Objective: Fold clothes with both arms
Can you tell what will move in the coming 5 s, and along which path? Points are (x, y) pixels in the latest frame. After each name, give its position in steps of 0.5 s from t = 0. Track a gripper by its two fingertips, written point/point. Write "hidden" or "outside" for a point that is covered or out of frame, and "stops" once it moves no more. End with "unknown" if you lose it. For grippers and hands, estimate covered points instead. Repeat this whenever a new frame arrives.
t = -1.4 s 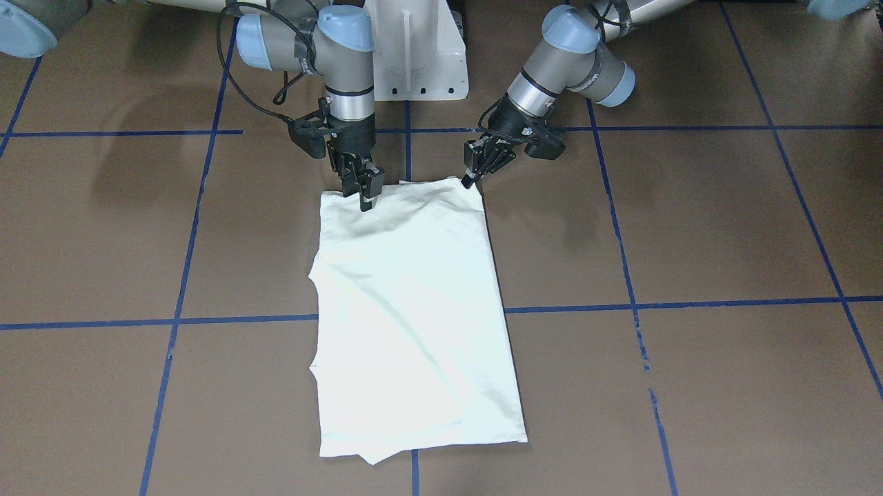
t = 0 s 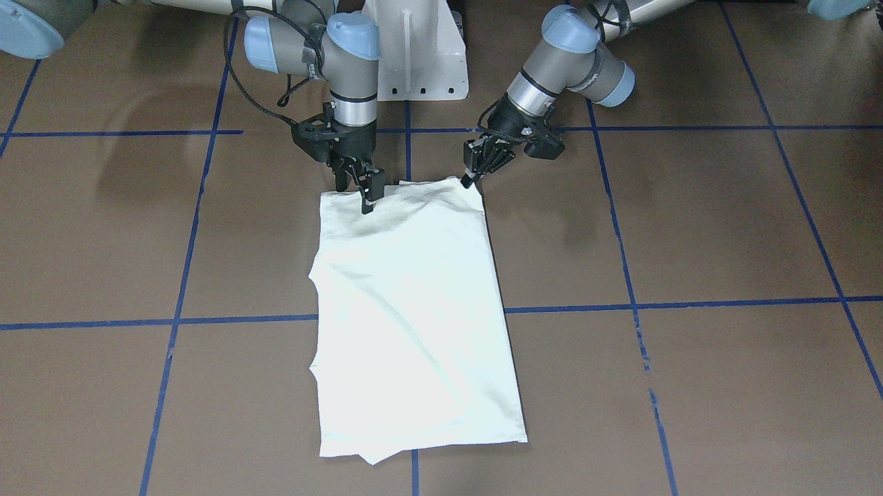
white garment: (413, 320) (413, 319) (413, 317) (410, 285) (403, 210) (402, 196) (402, 220) (403, 243) (403, 257) stops
robot's left gripper: (465, 187)/(465, 187) (466, 187)/(465, 187) (464, 186)/(464, 186) (459, 158)/(459, 158) (466, 76)/(466, 75) (454, 85)/(452, 85) (452, 146)/(450, 146) (459, 209)/(458, 209) (460, 262)/(459, 262) (463, 276)/(462, 276) (466, 277)/(460, 277)
robot's right gripper: (367, 212)/(342, 191) (365, 210)/(354, 199) (361, 207)/(360, 206) (357, 172)/(356, 172) (339, 100)/(338, 100) (339, 111)/(337, 110) (336, 176)/(335, 175) (341, 237)/(340, 236) (339, 281)/(338, 280) (339, 293)/(338, 292) (341, 298)/(332, 291)

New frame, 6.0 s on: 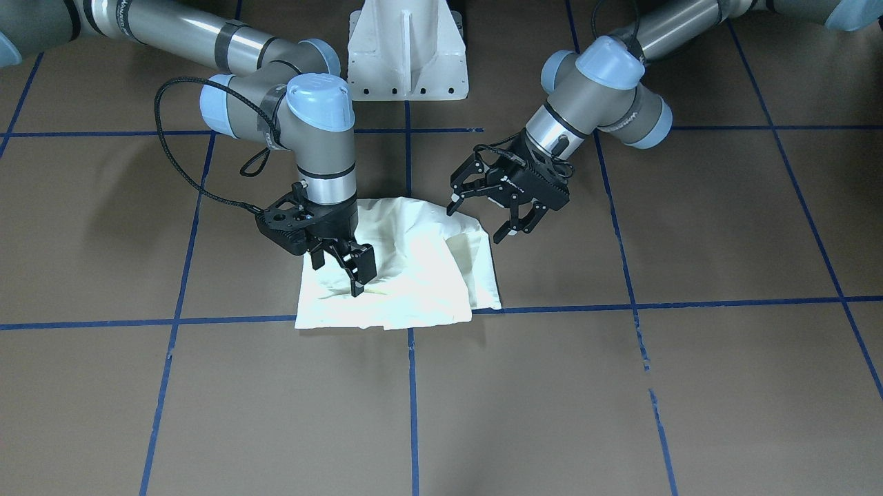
white garment: (396, 266) (396, 266) (396, 266) (396, 266) (396, 266) (396, 265) (398, 264) (400, 263) (410, 258) (418, 255) (420, 254)
robot's left gripper: (492, 241)/(449, 215) (475, 243)/(442, 203) (469, 241)/(441, 199) (463, 249)/(436, 210) (453, 247)/(438, 221) (453, 237)/(442, 218) (460, 223)/(459, 222) (470, 208)/(470, 208) (480, 197)/(480, 196) (481, 196)/(480, 196) (488, 199)/(488, 198)

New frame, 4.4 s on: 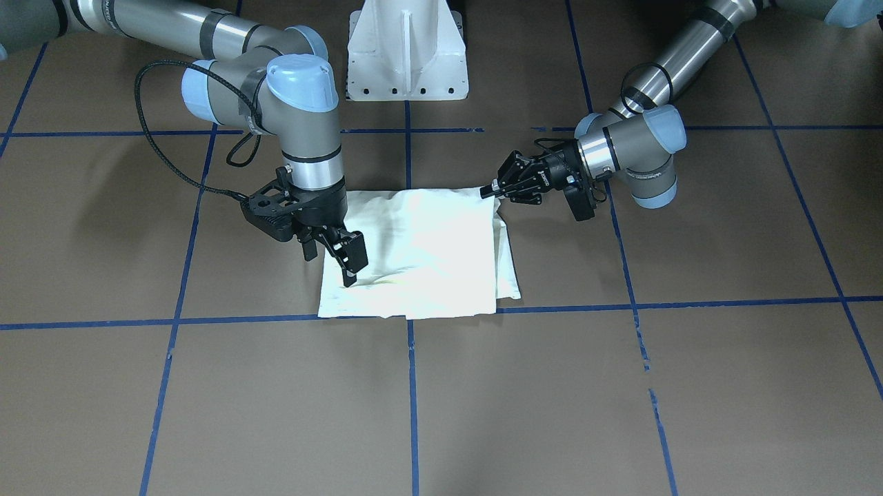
robot's left gripper: (480, 196)/(480, 195) (486, 198)/(486, 198) (490, 203)/(490, 203) (491, 208)/(490, 208) (489, 208)/(489, 208) (503, 205)/(491, 194) (523, 210)/(500, 189) (490, 203)/(462, 184) (480, 197)/(450, 181) (497, 201)/(467, 184) (501, 199)/(471, 182)

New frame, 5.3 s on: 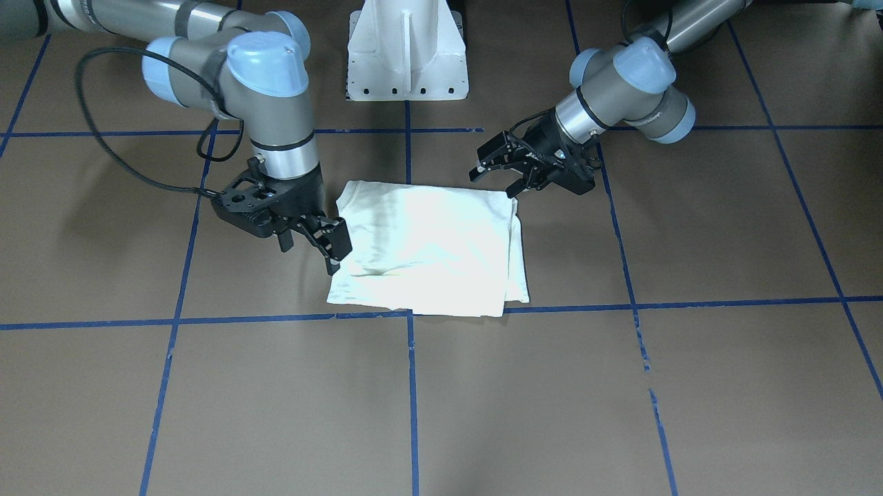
robot's left gripper: (505, 195)/(471, 180) (553, 168)/(505, 153) (734, 184)/(666, 168) outside outside outside outside outside outside stops
robot's right gripper: (333, 272)/(290, 251) (248, 246)/(189, 231) outside outside outside outside outside outside outside outside outside

